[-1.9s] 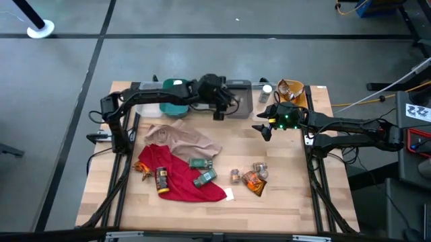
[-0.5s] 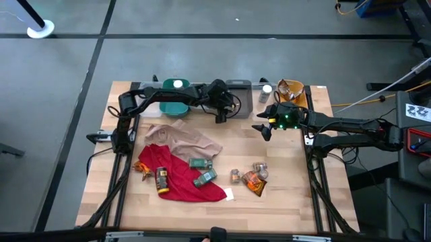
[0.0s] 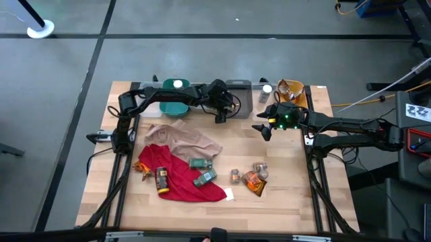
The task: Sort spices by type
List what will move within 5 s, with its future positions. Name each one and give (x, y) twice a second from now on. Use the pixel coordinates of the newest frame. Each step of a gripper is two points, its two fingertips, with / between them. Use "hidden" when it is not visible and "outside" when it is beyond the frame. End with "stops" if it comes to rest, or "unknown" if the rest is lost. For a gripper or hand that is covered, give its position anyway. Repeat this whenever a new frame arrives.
robot's left gripper: (232, 105)/(232, 111) (237, 99)/(238, 106) (237, 98)/(239, 104) (236, 98)/(238, 104) (235, 100)/(237, 106) (236, 100)/(238, 107) (236, 100)/(238, 108) (232, 92)/(235, 99) (227, 100)/(228, 108) (219, 104)/(219, 112) (215, 113)/(214, 121)
robot's right gripper: (252, 126)/(257, 116) (250, 115)/(256, 105) (247, 100)/(256, 93) (245, 100)/(254, 93) (243, 102)/(252, 95) (242, 104)/(250, 97) (242, 104)/(250, 97) (244, 106)/(252, 98) (249, 132)/(256, 125) (257, 160)/(269, 157) (260, 174)/(272, 171)

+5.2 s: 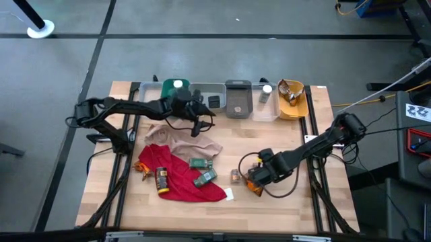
small silver-lidded spice jar: hidden hidden hidden hidden hidden hidden (245, 154) (237, 149) (229, 143) stops
robot's left gripper: (216, 117)/(215, 125) (218, 122)/(216, 130) (218, 122)/(216, 130) (218, 122)/(216, 130) (217, 119)/(216, 127) (211, 101)/(211, 109) (209, 97)/(209, 105) stops
robot's right gripper: (260, 174)/(270, 171) (261, 174)/(269, 172) (261, 175)/(269, 173) (262, 176)/(270, 174) (262, 176)/(269, 174) (256, 158)/(263, 155) (247, 117)/(253, 114) (247, 98)/(253, 95) (240, 104)/(245, 100) (239, 107)/(244, 103) (239, 108)/(244, 104)

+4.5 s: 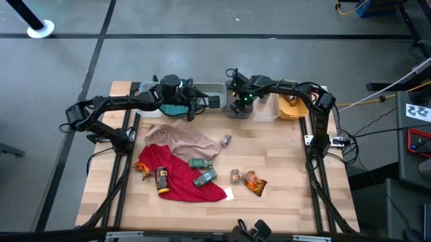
small silver-lidded spice jar: (226, 141) (227, 141) (228, 142) (232, 145) (238, 149) hidden hidden hidden (230, 145) (237, 145) (254, 144)
robot's left gripper: (209, 97)/(209, 106) (209, 97)/(209, 106) (209, 97)/(209, 106) (209, 97)/(209, 106) (209, 97)/(209, 106) (208, 97)/(209, 105) (208, 98)/(209, 106) (208, 98)/(209, 105) (208, 98)/(209, 105) (210, 102)/(211, 109) (213, 108)/(213, 116)
robot's right gripper: (239, 107)/(244, 103) (239, 108)/(244, 104) (237, 109)/(245, 103) (239, 107)/(245, 100) (245, 128)/(246, 118) (249, 147)/(244, 137) (242, 151)/(237, 142) (238, 148)/(234, 139) (234, 151)/(230, 142) (234, 151)/(232, 143) (247, 141)/(247, 134)

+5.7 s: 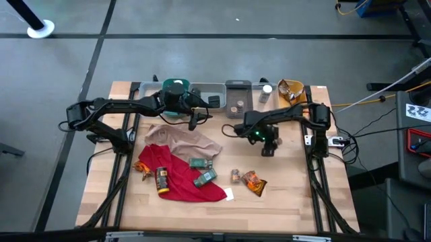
robot's right gripper: (277, 148)/(279, 141) (286, 152)/(287, 145) (283, 153)/(285, 145) (279, 152)/(281, 143) (272, 147)/(274, 139) (277, 149)/(281, 141) (278, 147)/(282, 139) (278, 147)/(282, 140) (282, 151)/(286, 143) (283, 153)/(286, 146) (258, 143)/(261, 137)

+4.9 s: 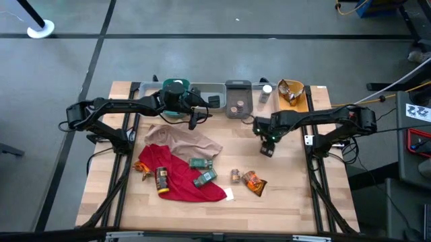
robot's left gripper: (212, 107)/(213, 115) (213, 106)/(213, 114) (213, 106)/(213, 114) (213, 106)/(213, 114) (213, 106)/(213, 114) (213, 106)/(213, 114) (213, 106)/(213, 114) (216, 126)/(214, 134) (210, 148)/(208, 157) (213, 156)/(211, 164) (212, 158)/(210, 166)
robot's right gripper: (266, 147)/(268, 141) (241, 119)/(243, 112) (244, 107)/(245, 100) (247, 111)/(248, 105) (247, 113)/(248, 106) (246, 113)/(247, 105) (245, 111)/(246, 103) (242, 104)/(243, 96) (237, 103)/(239, 96) (239, 116)/(239, 108) (242, 126)/(243, 118)

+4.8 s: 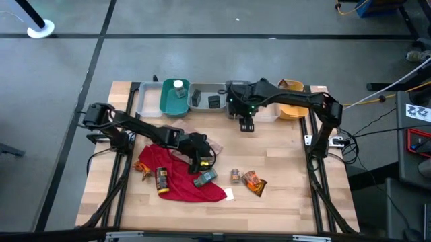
green-labelled spice bottle: (201, 163) (200, 164) (200, 164) (200, 164) (200, 163) (200, 163) (200, 163) (200, 163) (201, 163) (203, 158) (207, 148)
robot's left gripper: (212, 157)/(211, 165) (211, 160)/(209, 168) (205, 161)/(204, 169) (208, 161)/(207, 169) (207, 160)/(206, 168) (200, 161)/(200, 168) (200, 161)/(199, 169) (201, 160)/(201, 168) (201, 160)/(201, 169) (204, 158)/(205, 165) (207, 145)/(207, 153)
robot's right gripper: (242, 123)/(243, 114) (243, 133)/(243, 125) (245, 139)/(244, 130) (244, 139)/(244, 130) (244, 139)/(244, 130) (244, 139)/(244, 130) (244, 139)/(244, 130) (243, 139)/(244, 130) (243, 139)/(244, 130) (232, 138)/(232, 130) (218, 139)/(218, 131)

